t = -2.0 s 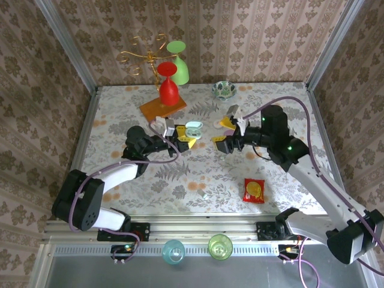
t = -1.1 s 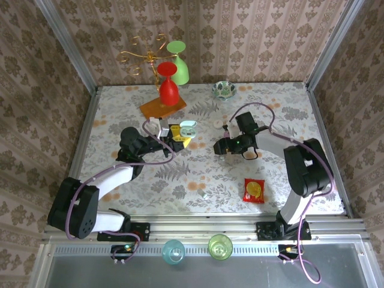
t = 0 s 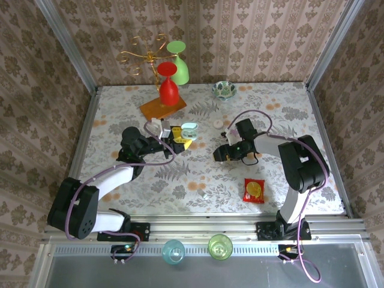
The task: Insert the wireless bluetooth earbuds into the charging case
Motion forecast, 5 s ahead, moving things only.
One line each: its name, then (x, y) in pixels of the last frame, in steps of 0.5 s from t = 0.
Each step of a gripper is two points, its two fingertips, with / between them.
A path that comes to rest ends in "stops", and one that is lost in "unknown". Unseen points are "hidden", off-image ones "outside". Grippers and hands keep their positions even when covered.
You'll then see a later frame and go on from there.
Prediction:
mint green earbud: hidden hidden (219, 164) (219, 164) hidden (218, 163) (218, 163) (217, 165) (216, 168) (215, 170) (214, 172)
robot's right gripper: (213, 158)/(221, 157) (214, 159)/(220, 158) (216, 160)/(220, 160) (217, 160)/(220, 160) (217, 163)/(220, 162) (216, 158)/(222, 157) (214, 157)/(219, 157) (213, 161)/(218, 160) (213, 164)/(216, 164) (212, 166)/(216, 166) (210, 171)/(213, 170)

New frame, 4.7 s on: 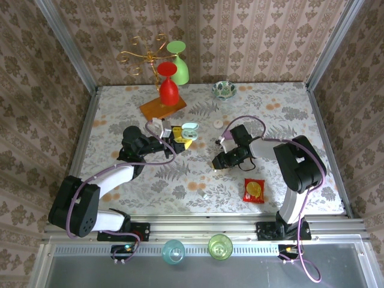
mint green earbud: (215, 170) (213, 173) (218, 168) (226, 161) hidden hidden hidden hidden hidden hidden hidden
robot's right gripper: (212, 167)/(215, 166) (211, 172)/(213, 171) (213, 169)/(215, 168) (226, 154)/(229, 154) (231, 153)/(233, 153) (230, 153)/(232, 153) (221, 143)/(223, 143) (199, 128)/(201, 127) (191, 129)/(193, 129) stops

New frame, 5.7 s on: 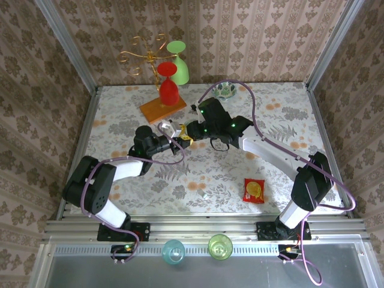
robot's right gripper: (189, 130)/(191, 130) (185, 130)/(193, 128) (191, 126)/(201, 124) (195, 134)/(200, 133) (189, 129)/(191, 128) (186, 130)/(188, 129) (183, 128)/(187, 127) (185, 130)/(190, 129) (184, 125)/(189, 124) (182, 126)/(186, 125) (183, 127)/(185, 127)

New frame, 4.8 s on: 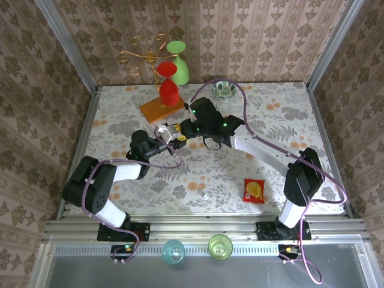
mint green charging case: (187, 128) (187, 128) (186, 128) (185, 127) (185, 128) (182, 125) (177, 122) (176, 122) (175, 123) (174, 123) (172, 122)
mint green earbud: hidden hidden (184, 131) (184, 130) (184, 130) (180, 128) (175, 126) (174, 125) (174, 126) (172, 126) (171, 126)
robot's left gripper: (185, 128)/(189, 134) (185, 128)/(189, 135) (186, 129)/(189, 135) (186, 128)/(189, 135) (186, 128)/(189, 134) (182, 127)/(186, 132) (176, 124)/(180, 129) (175, 123)/(179, 129) (175, 124)/(179, 130) (175, 125)/(179, 130) (171, 125)/(175, 130)
robot's right gripper: (183, 128)/(185, 127) (186, 125)/(188, 124) (190, 123)/(192, 122) (191, 125)/(193, 124) (187, 126)/(194, 124) (201, 128)/(210, 126) (202, 172)/(211, 168) (202, 198)/(210, 193) (204, 196)/(209, 193) (206, 193)/(210, 189) (204, 185)/(209, 179)

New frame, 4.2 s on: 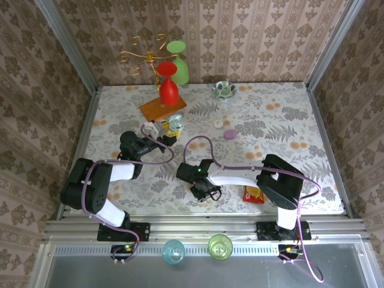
mint green charging case: (175, 123) (173, 123) (172, 122) (170, 122) (169, 121) (168, 120) (168, 120) (167, 120) (167, 120) (169, 121) (178, 124)
mint green earbud: (173, 127) (172, 126) (170, 126) (168, 125) (167, 125) (167, 124) (166, 124) (165, 124) (165, 124) (167, 125) (175, 127)
robot's left gripper: (175, 125)/(179, 130) (174, 124)/(178, 130) (170, 124)/(174, 130) (169, 124)/(173, 129) (169, 123)/(173, 129) (168, 123)/(173, 128) (167, 123)/(171, 128) (166, 122)/(171, 128) (166, 122)/(171, 128) (167, 123)/(171, 128) (178, 126)/(182, 132)
robot's right gripper: (204, 196)/(208, 193) (207, 187)/(210, 184) (202, 184)/(209, 176) (202, 183)/(212, 178) (209, 185)/(218, 180) (214, 183)/(223, 178) (209, 178)/(214, 174) (211, 179)/(215, 176) (212, 181)/(215, 178) (211, 179)/(214, 177) (195, 137)/(197, 137)

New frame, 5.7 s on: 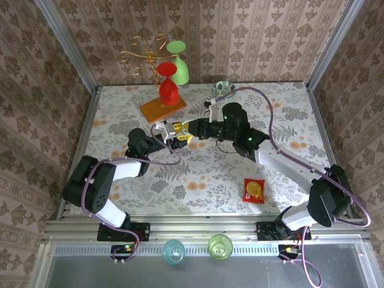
mint green charging case: (189, 127) (190, 128) (189, 127) (189, 127) (189, 126) (189, 126) (189, 126) (190, 125) (191, 124) (193, 125) (201, 130)
robot's left gripper: (189, 127)/(192, 134) (189, 127)/(192, 134) (189, 127)/(192, 134) (189, 127)/(192, 134) (189, 126)/(192, 133) (188, 126)/(191, 133) (188, 125)/(191, 132) (188, 124)/(191, 130) (191, 123)/(194, 130) (191, 121)/(194, 129) (185, 118)/(195, 136)
robot's right gripper: (186, 125)/(187, 125) (186, 127)/(187, 127) (186, 128)/(188, 127) (186, 127)/(191, 127) (190, 123)/(199, 122) (190, 108)/(205, 109) (192, 121)/(207, 121) (197, 117)/(205, 124) (191, 116)/(192, 122) (192, 117)/(192, 120) (199, 117)/(199, 120)

